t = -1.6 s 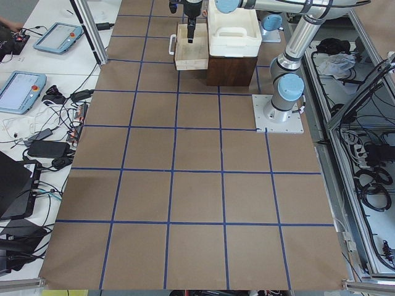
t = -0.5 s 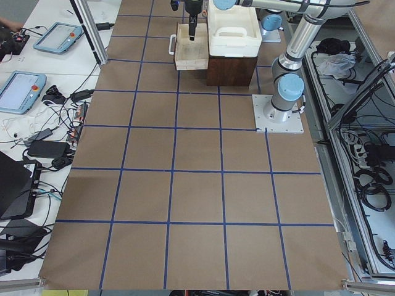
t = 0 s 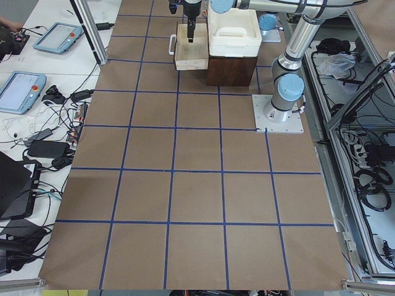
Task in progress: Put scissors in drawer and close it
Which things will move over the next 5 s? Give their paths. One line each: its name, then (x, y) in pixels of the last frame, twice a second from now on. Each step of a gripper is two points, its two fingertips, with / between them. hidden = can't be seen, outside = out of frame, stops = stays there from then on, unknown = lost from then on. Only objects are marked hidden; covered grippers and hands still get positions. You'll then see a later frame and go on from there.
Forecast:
robot's left gripper: (191, 43)/(193, 30) (191, 44)/(192, 31) (190, 44)/(192, 31) (192, 46)/(194, 33) (193, 49)/(195, 36) (192, 49)/(195, 37) (189, 50)/(192, 37) stops
robot's right gripper: outside outside outside outside (213, 5)/(202, 6) (213, 7)/(203, 8) (212, 8)/(205, 9) (210, 8)/(206, 8) (206, 3)/(201, 3) outside outside

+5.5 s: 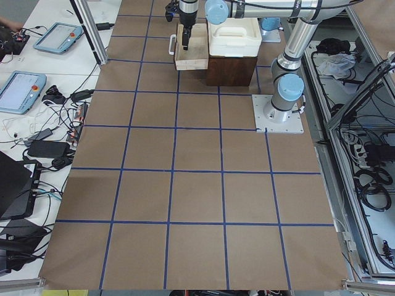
orange-handled scissors: hidden (192, 27) (192, 32) (192, 40) (192, 48) (192, 49) stops
robot's left gripper: (186, 50)/(189, 38) (186, 50)/(189, 38) (186, 53)/(189, 41) (186, 54)/(189, 42) (190, 56)/(192, 44) (190, 56)/(192, 44) (186, 51)/(187, 39) (184, 45)/(184, 33) (183, 43)/(182, 32) stops
robot's right gripper: (192, 2)/(186, 1) (193, 20)/(187, 20) (195, 35)/(189, 35) (195, 42)/(189, 42) (195, 44)/(189, 45) (198, 40)/(184, 40) (191, 21)/(176, 19) outside outside outside outside

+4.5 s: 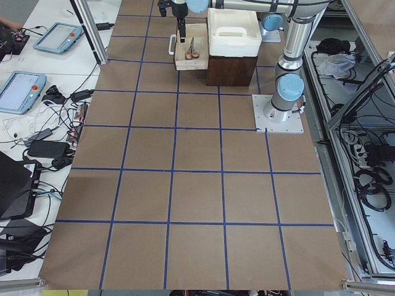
robot's left gripper: (183, 43)/(181, 31) (182, 41)/(180, 30) (183, 40)/(180, 29) (183, 40)/(179, 29) (184, 39)/(178, 29) (187, 40)/(180, 31) (187, 41)/(180, 32) (188, 42)/(180, 34) (192, 45)/(184, 37) (196, 48)/(187, 41) (196, 49)/(187, 42)

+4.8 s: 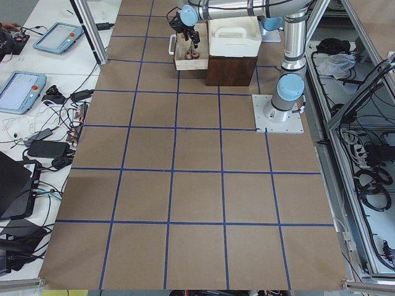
robot's left gripper: (196, 48)/(188, 41) (196, 49)/(187, 42) (196, 49)/(187, 42) (196, 49)/(187, 42) (192, 43)/(184, 35) (176, 34)/(172, 23) (164, 39)/(165, 27) (162, 45)/(163, 34) (168, 50)/(170, 40) (173, 50)/(174, 40) (177, 49)/(177, 38)

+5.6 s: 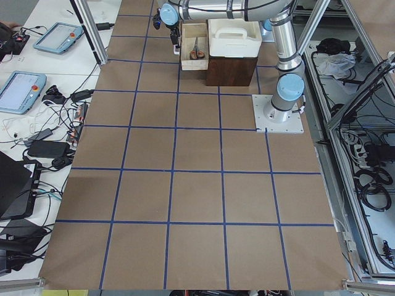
orange-handled scissors: (197, 51) (200, 51) (204, 51) (207, 51) hidden hidden hidden hidden hidden hidden hidden
wooden drawer with white handle: (197, 47) (201, 47) (205, 46) (209, 46) (214, 46) (219, 46) stops
robot's left gripper: (179, 48)/(179, 38) (182, 49)/(182, 38) (187, 49)/(186, 39) (191, 49)/(191, 39) (197, 48)/(196, 39) (203, 49)/(202, 40) (207, 48)/(206, 39) (209, 48)/(208, 39) (208, 46)/(207, 37) (202, 43)/(201, 33) (190, 36)/(190, 25)

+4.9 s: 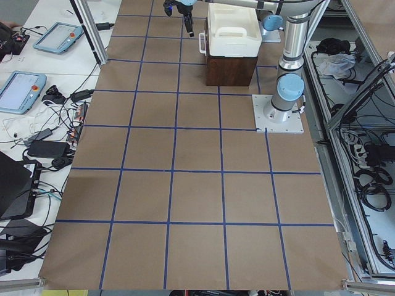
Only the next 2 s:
robot's left gripper: (192, 37)/(191, 25) (184, 34)/(185, 22) (180, 38)/(180, 26) (177, 42)/(178, 29) (177, 42)/(178, 30)

